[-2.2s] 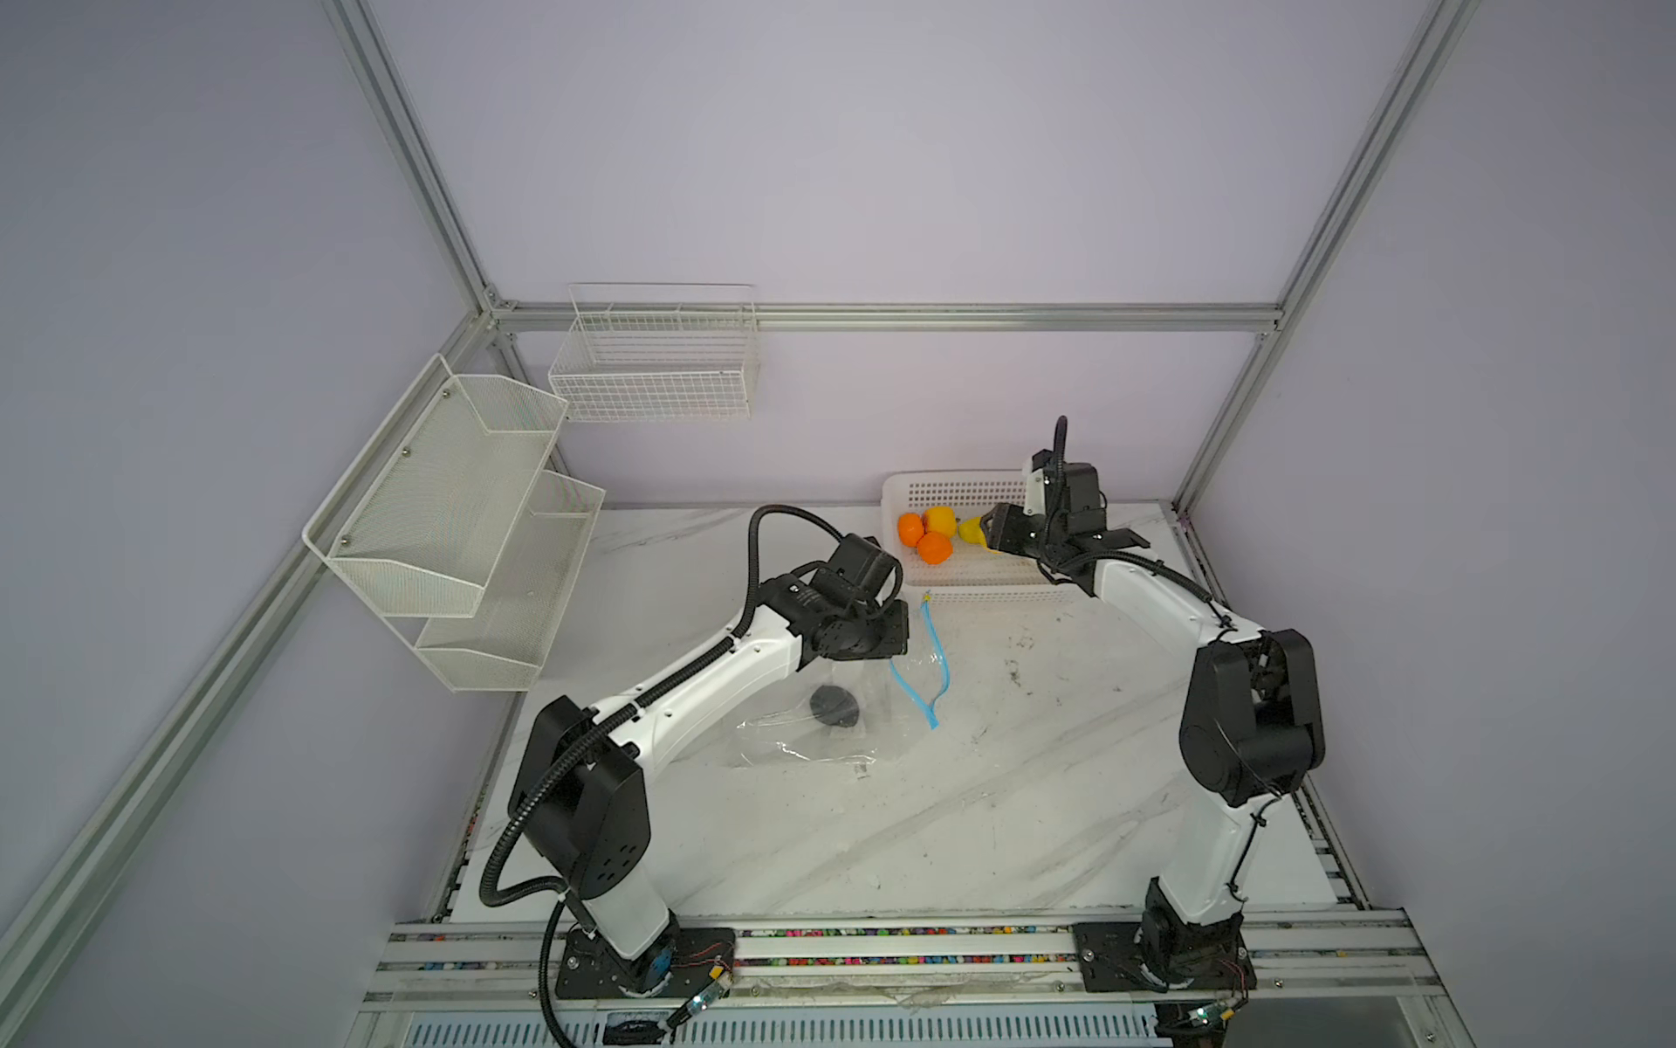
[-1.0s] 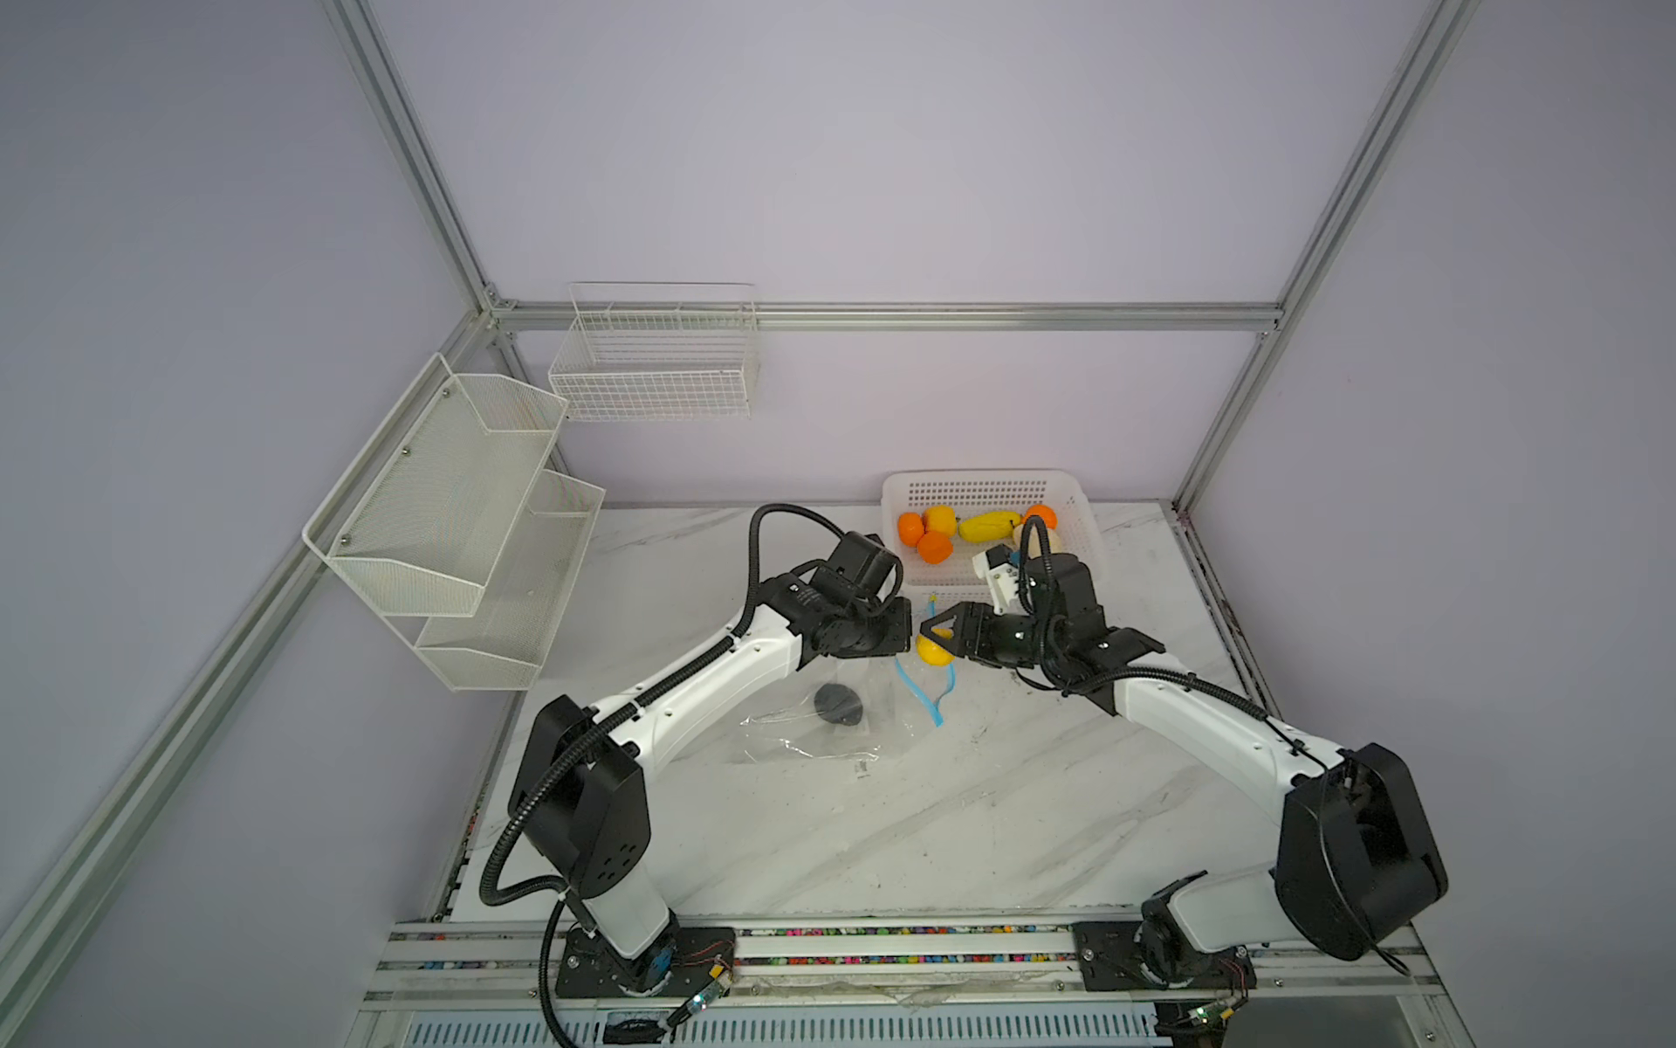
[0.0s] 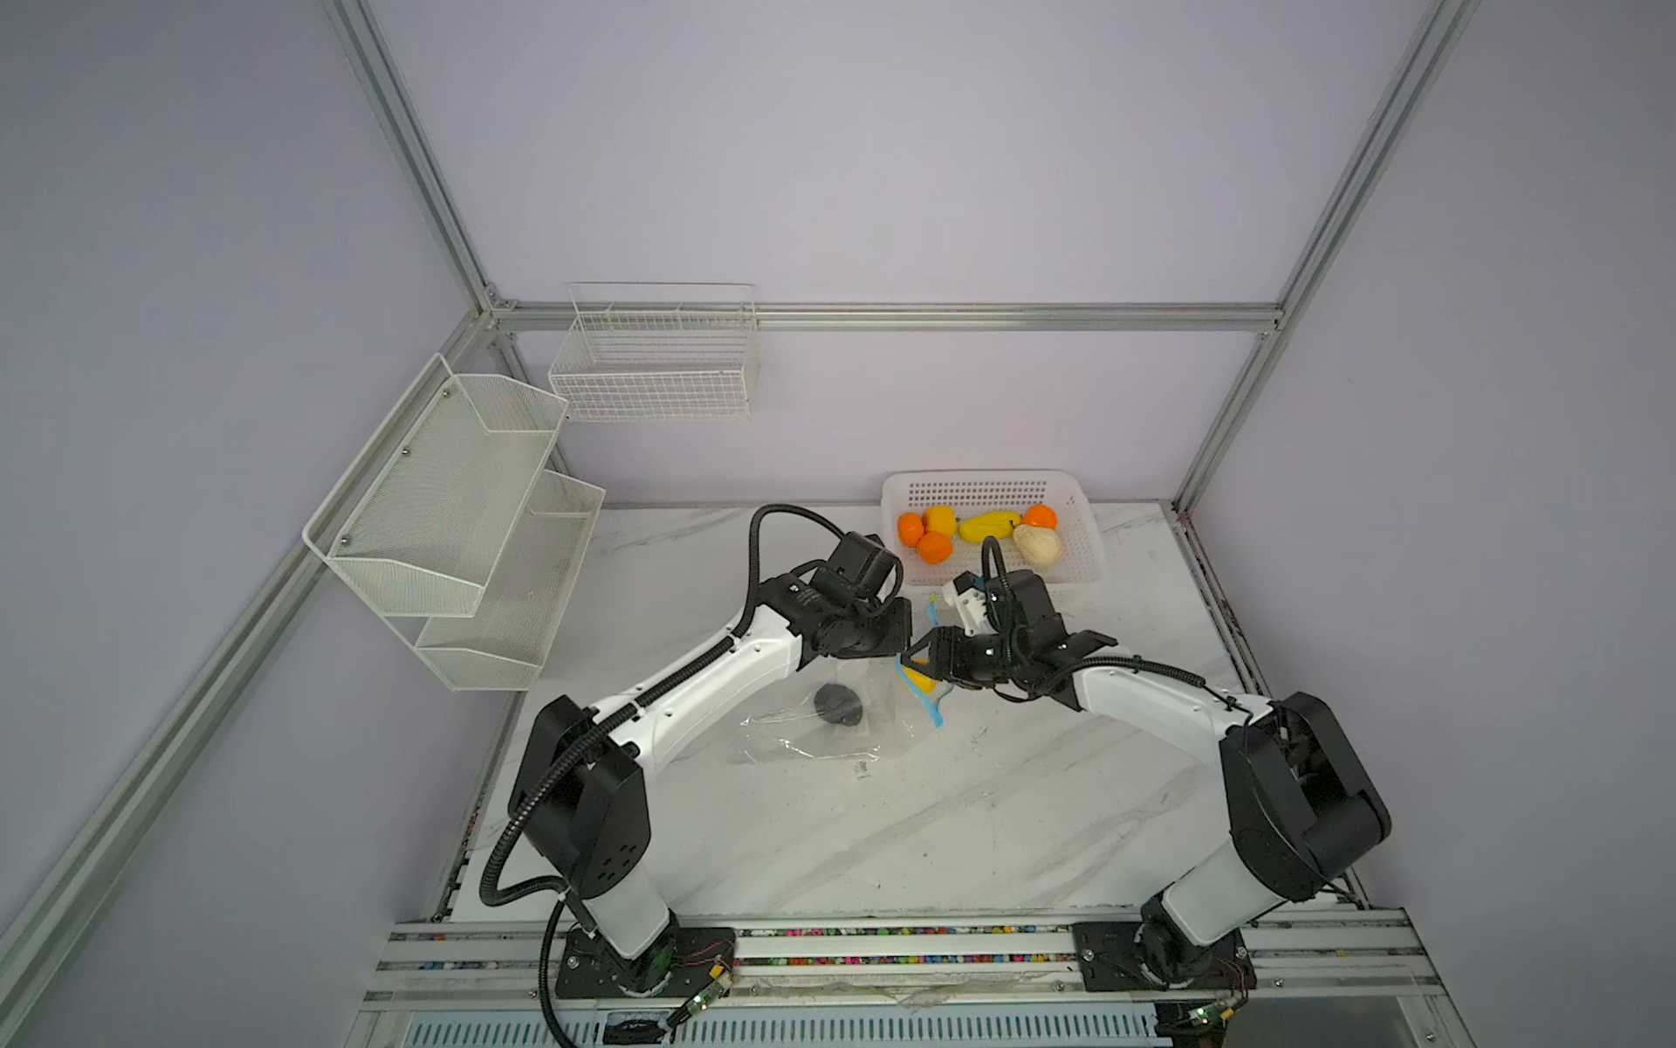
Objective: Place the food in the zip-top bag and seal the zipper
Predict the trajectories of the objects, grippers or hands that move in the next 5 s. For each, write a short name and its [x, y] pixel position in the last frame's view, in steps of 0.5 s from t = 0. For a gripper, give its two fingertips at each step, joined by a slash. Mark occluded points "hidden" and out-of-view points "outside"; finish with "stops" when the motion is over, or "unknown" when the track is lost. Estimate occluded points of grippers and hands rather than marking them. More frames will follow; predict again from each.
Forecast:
dark round fruit: [838, 705] [838, 705] [838, 705] [837, 705] [834, 705] [828, 705] [813, 705] [791, 705] stops
yellow lemon: [924, 673] [910, 680] [896, 686] [882, 692] [869, 694] [862, 692] [847, 696] [825, 705] stops
robot's right gripper: [902, 659]/[924, 666] [898, 662]/[923, 669] [897, 657]/[923, 664] [920, 619]/[952, 623] [940, 661]/[968, 667] [935, 673]/[943, 675] [921, 654]/[926, 655] [908, 652]/[915, 654] [921, 626]/[943, 630] [983, 567]/[1014, 572] [1020, 538]/[1052, 542]

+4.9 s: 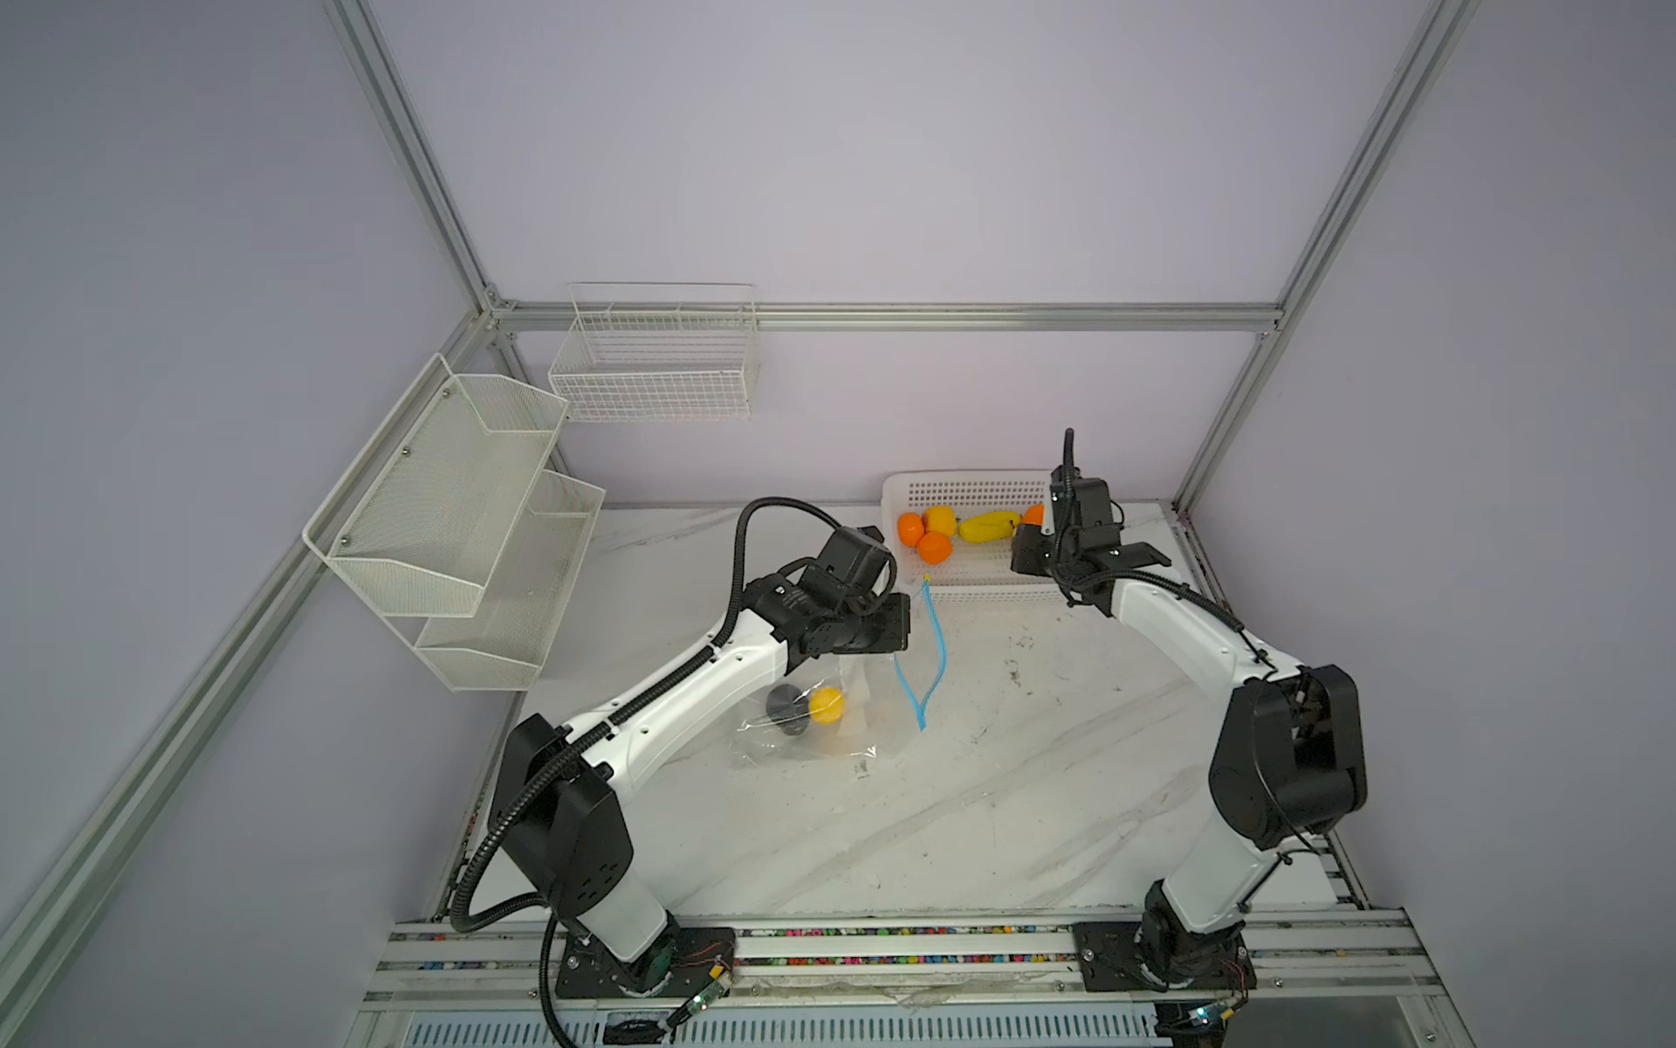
cream-coloured pear: hidden [1037, 545] [1037, 545] [1037, 545] [1036, 544] [1032, 543] [1032, 542] [1034, 538] [1032, 529] [1010, 551] [981, 604]
robot's right gripper: [1015, 542]/[1048, 546] [1036, 514]/[1068, 516] [1030, 520]/[1072, 523] [1020, 533]/[1062, 536] [1017, 535]/[1058, 538] [1011, 536]/[1052, 540] [1012, 536]/[1048, 540] [1013, 531]/[1048, 535] [1019, 517]/[1054, 523] [986, 538]/[1020, 546] [967, 593]/[996, 604]

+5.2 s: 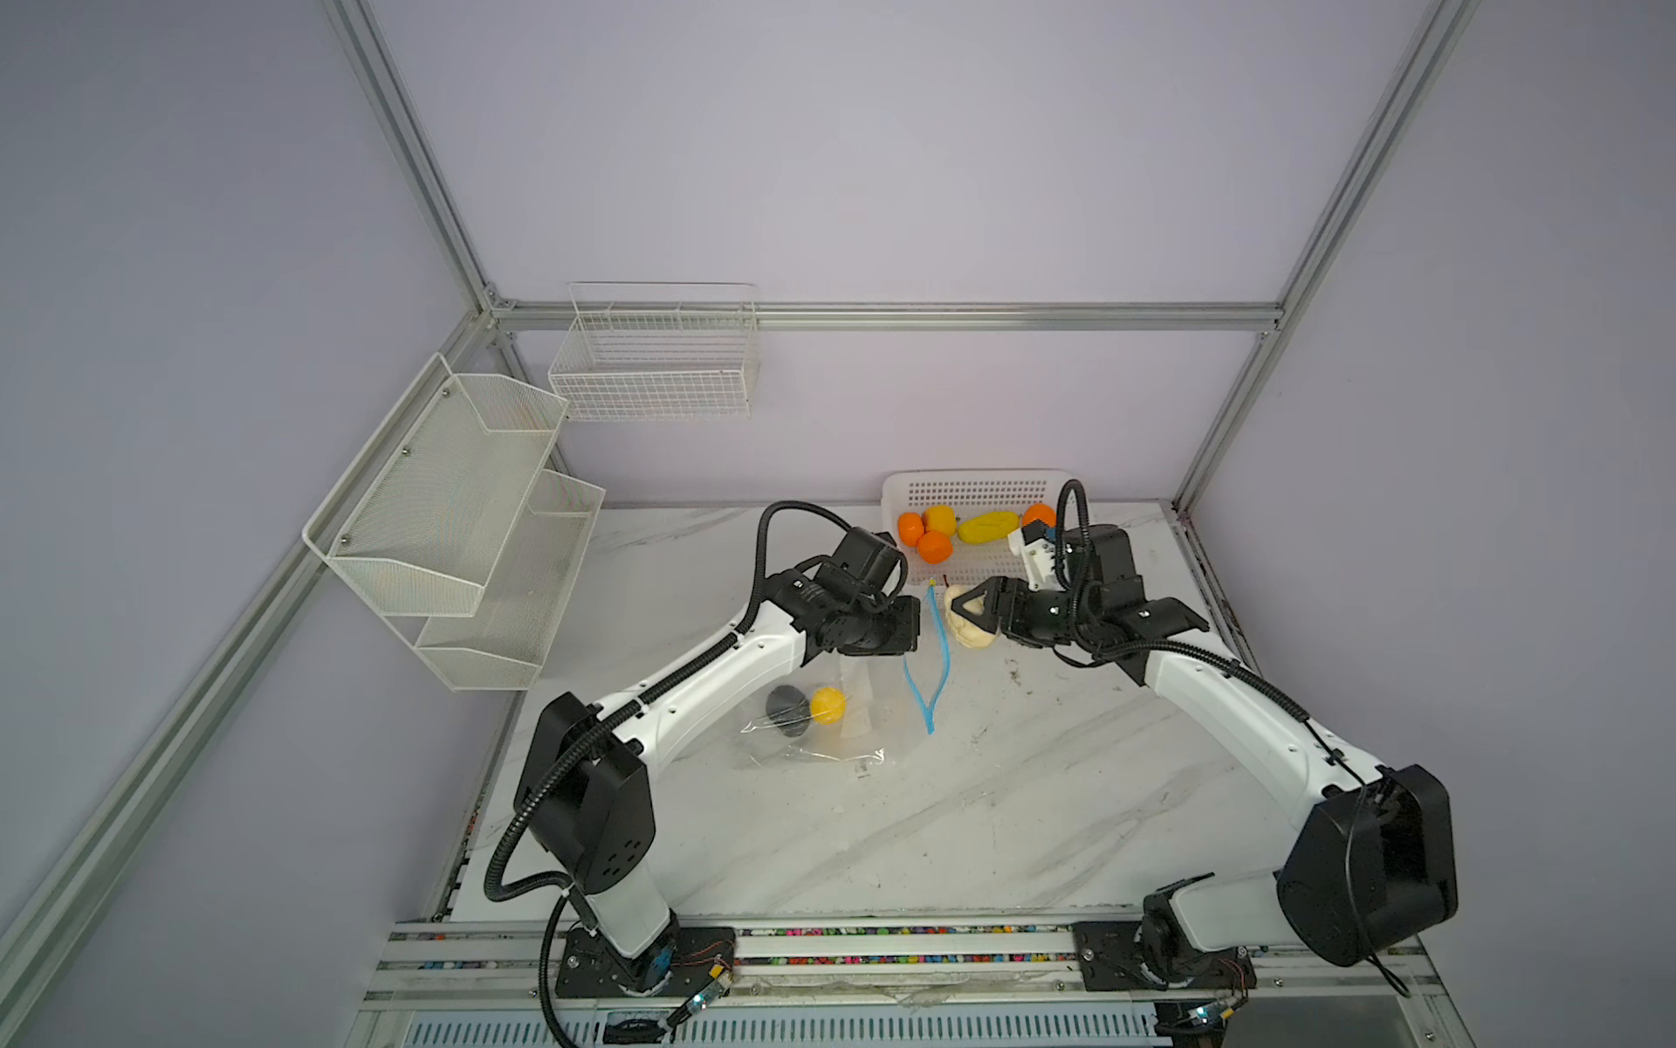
cream-coloured pear: [972, 621] [951, 645] [948, 651] [948, 660] [949, 664] [952, 665] [950, 667] [942, 671] [934, 677] [926, 683] [868, 695]
robot's right gripper: [956, 605]/[983, 616] [932, 626]/[959, 637] [928, 633]/[955, 643] [928, 645]/[957, 654] [931, 651]/[960, 658] [933, 653]/[962, 658] [930, 648]/[961, 653] [924, 654]/[955, 658] stops

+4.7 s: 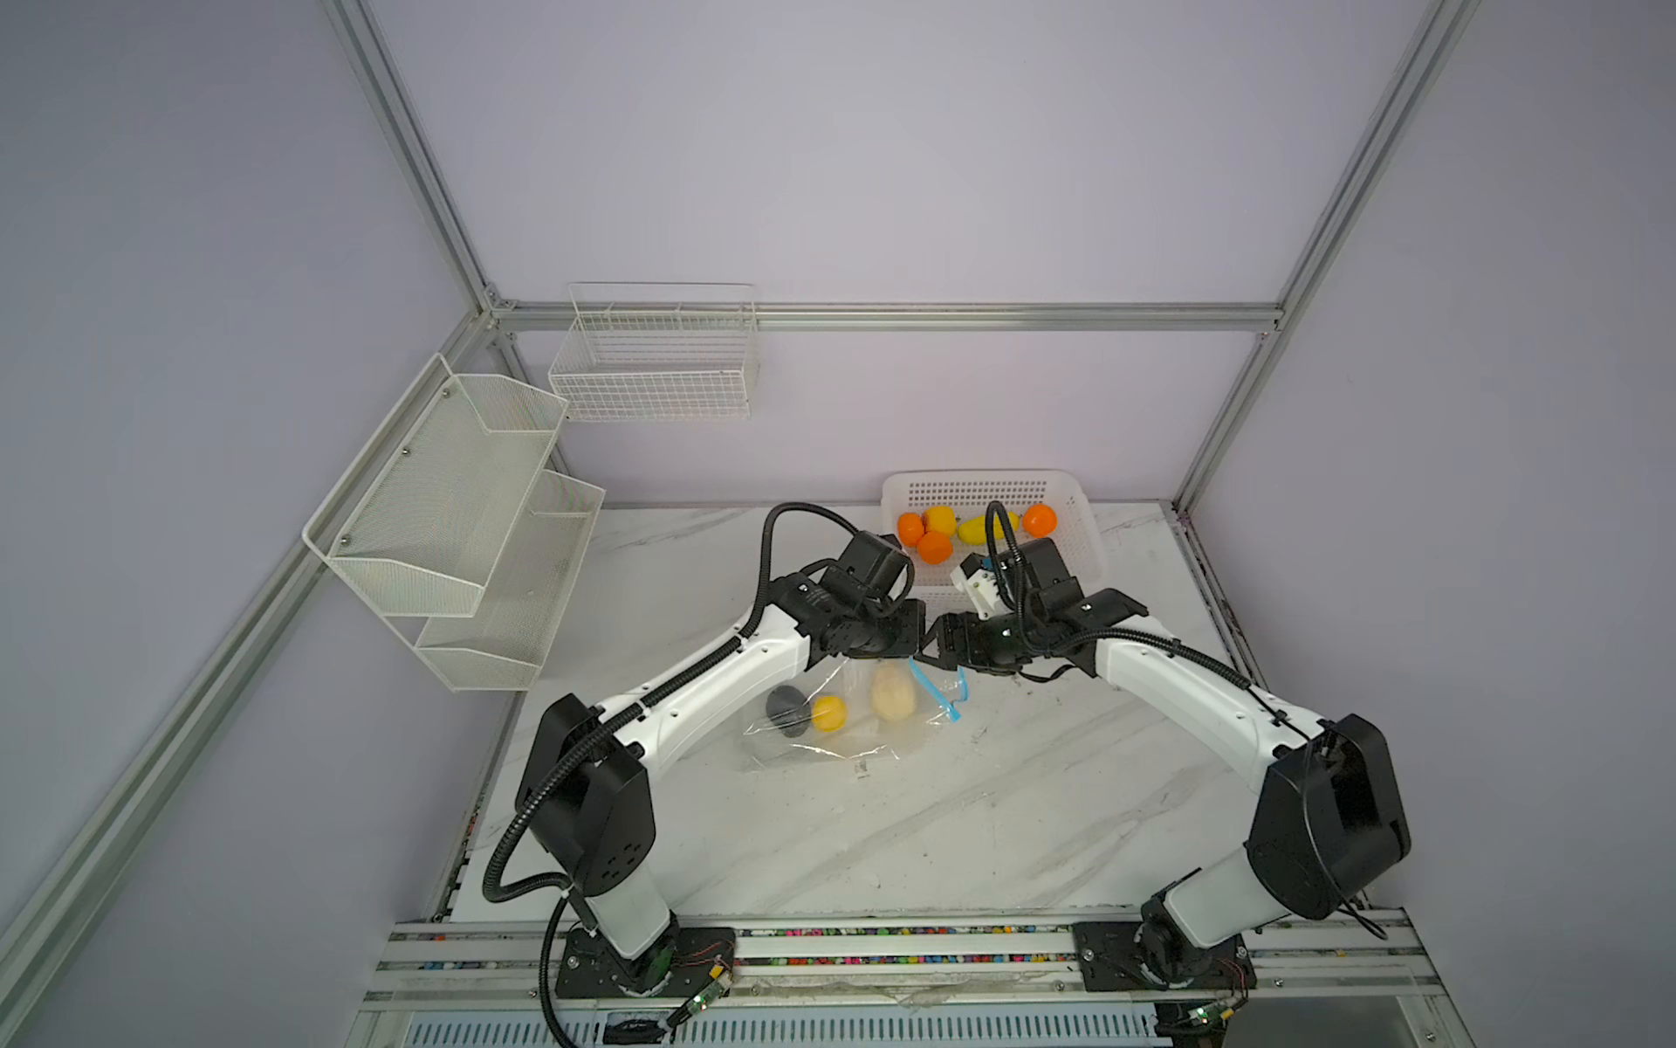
cream-coloured pear: [893, 692] [852, 697] [828, 700] stops
orange tangerine: [935, 548] [935, 548] [935, 548] [935, 548] [935, 548] [935, 548] [938, 544] [946, 534] [960, 525] [976, 539] [973, 587]
robot's right gripper: [914, 654]/[952, 659] [921, 641]/[959, 644] [954, 570]/[997, 569] [944, 547]/[981, 552] [922, 546]/[962, 553] [918, 547]/[952, 555] [925, 545]/[955, 552] [936, 522]/[967, 528] [944, 527]/[975, 532] [960, 528]/[993, 532] [960, 594]/[991, 594]

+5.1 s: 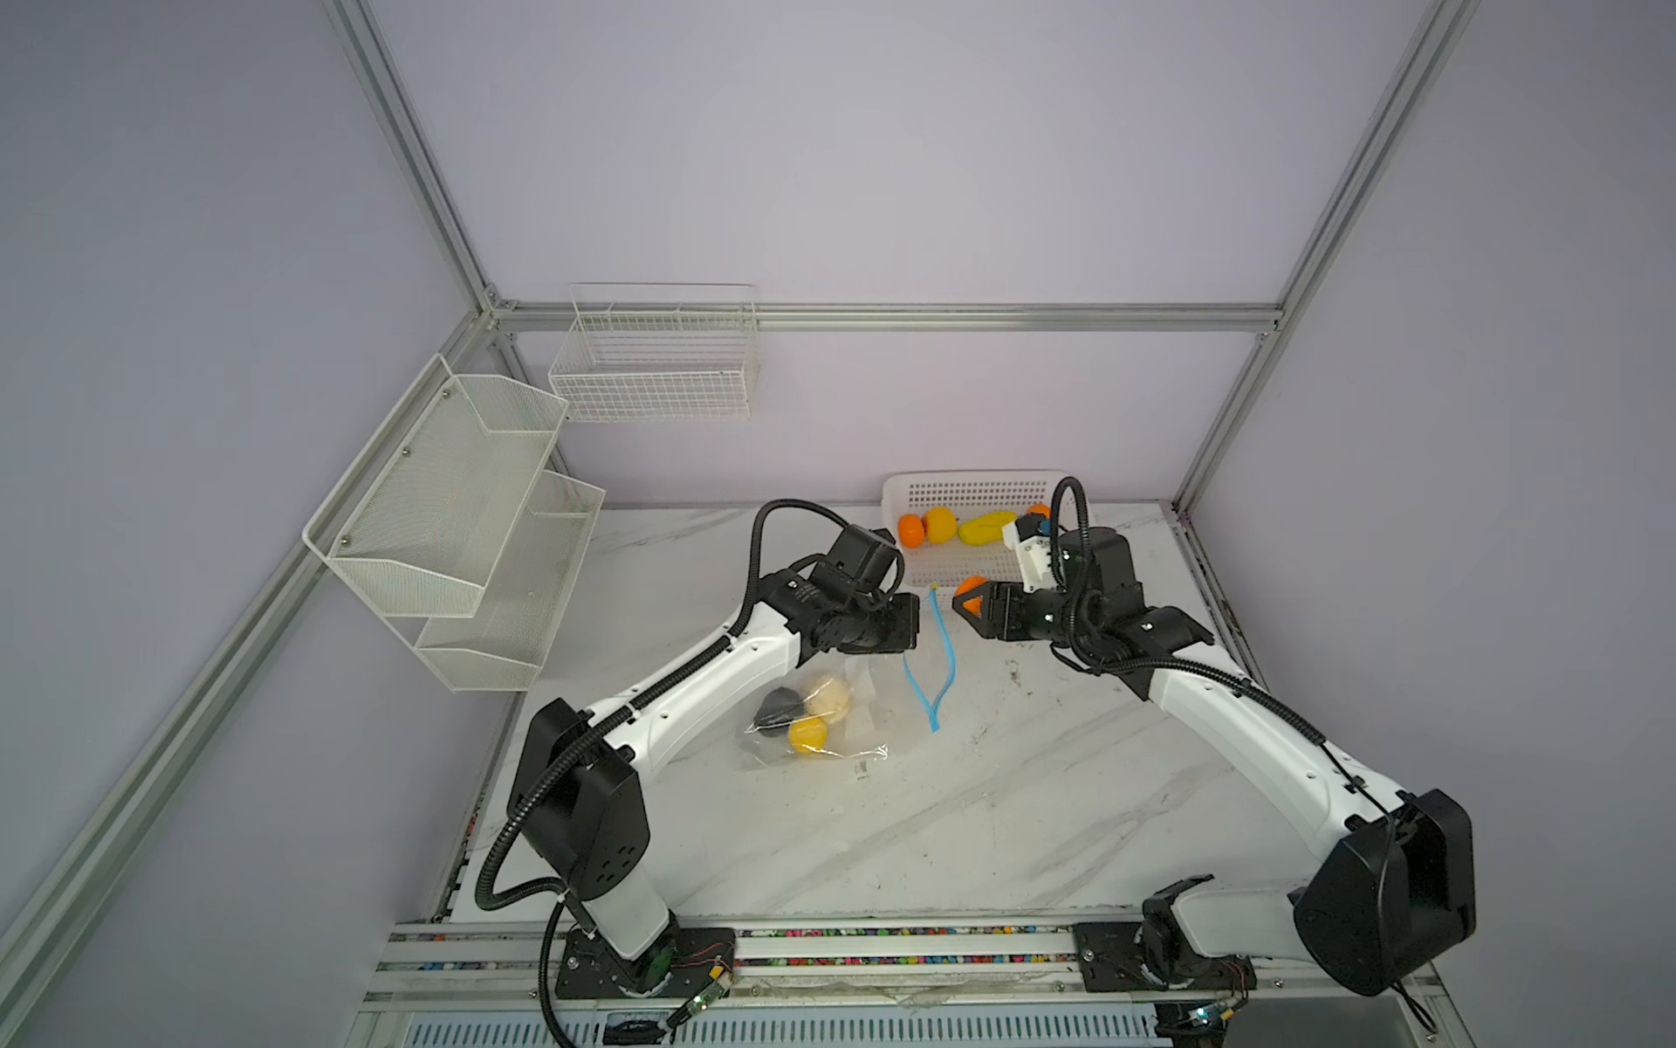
orange tangerine: [972, 597] [956, 626] [945, 636] [939, 641] [938, 642] [903, 676] [871, 676] stops
robot's right gripper: [956, 602]/[986, 602] [938, 635]/[967, 634] [923, 649]/[950, 647] [920, 652]/[947, 651] [916, 653]/[947, 652] [915, 653]/[948, 652] [927, 626]/[961, 624] [945, 569]/[982, 571] [941, 551]/[976, 551] [935, 531]/[968, 530] [926, 513]/[961, 513]

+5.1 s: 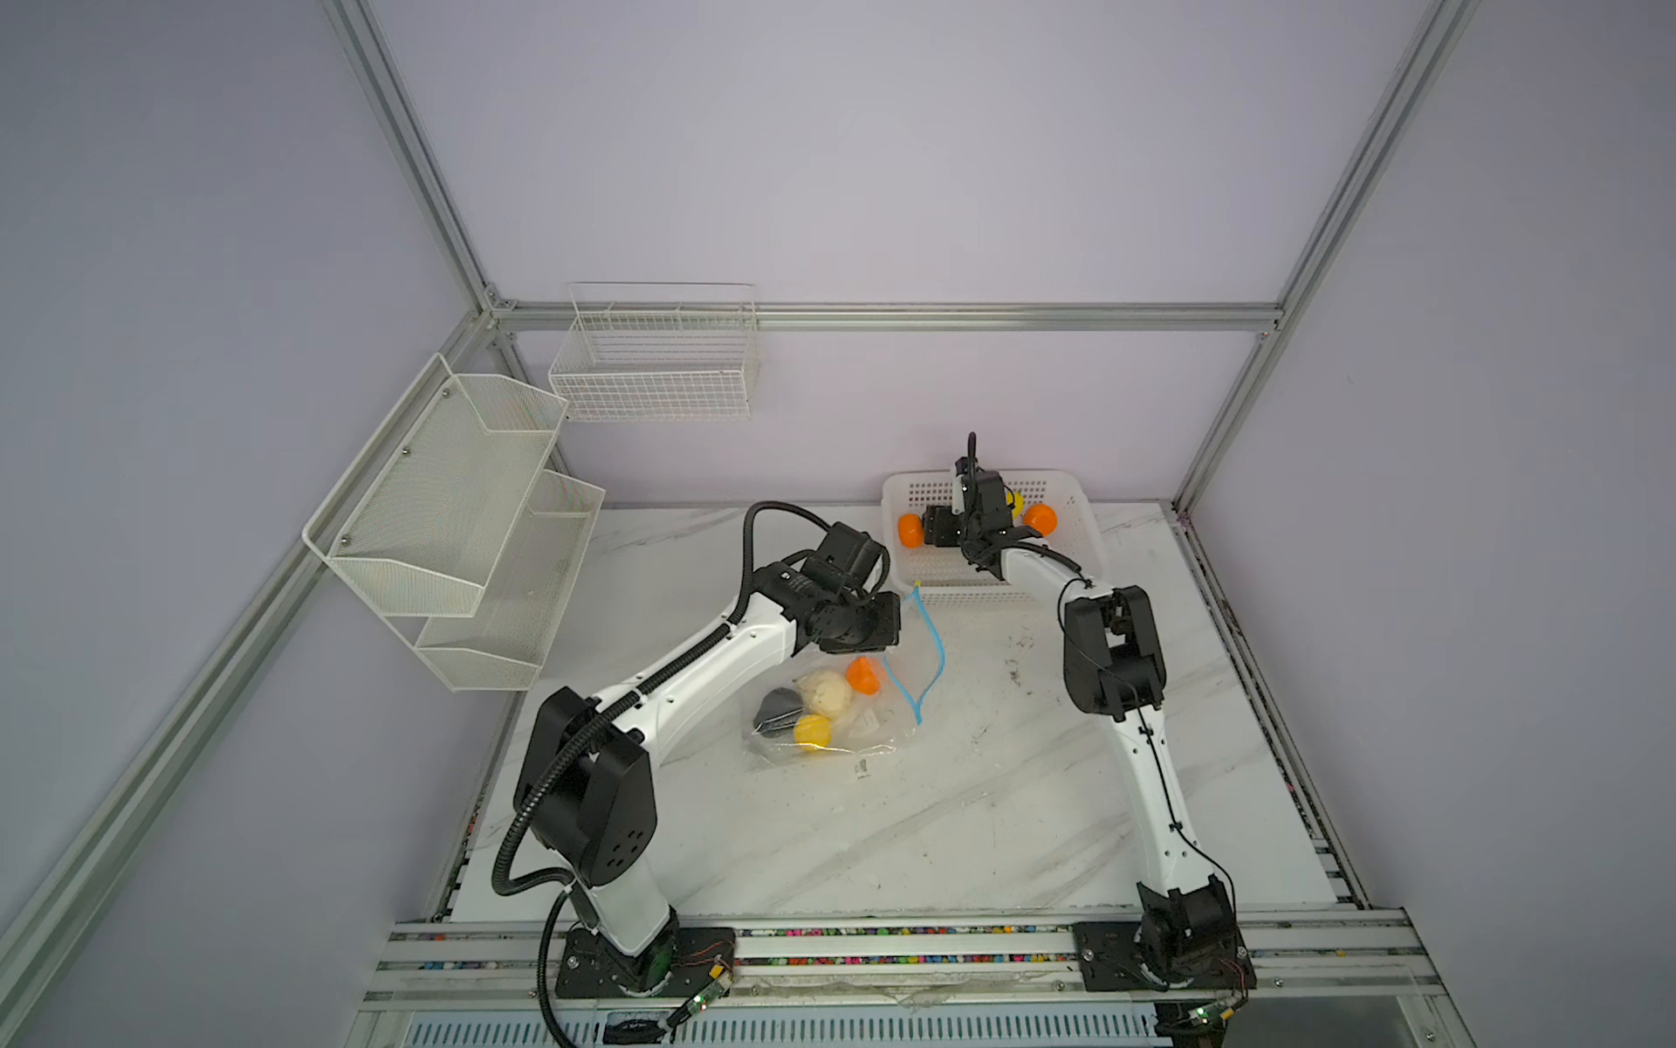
golden-yellow round fruit: hidden hidden hidden hidden hidden hidden [972, 576] [945, 599] [930, 615] stops
robot's right gripper: [924, 516]/[960, 516] [921, 512]/[958, 513] [921, 517]/[954, 518] [925, 518]/[956, 519] [936, 505]/[967, 507] [947, 518]/[977, 525] [959, 550]/[987, 558] [927, 590]/[951, 598] [911, 599]/[935, 607] stops

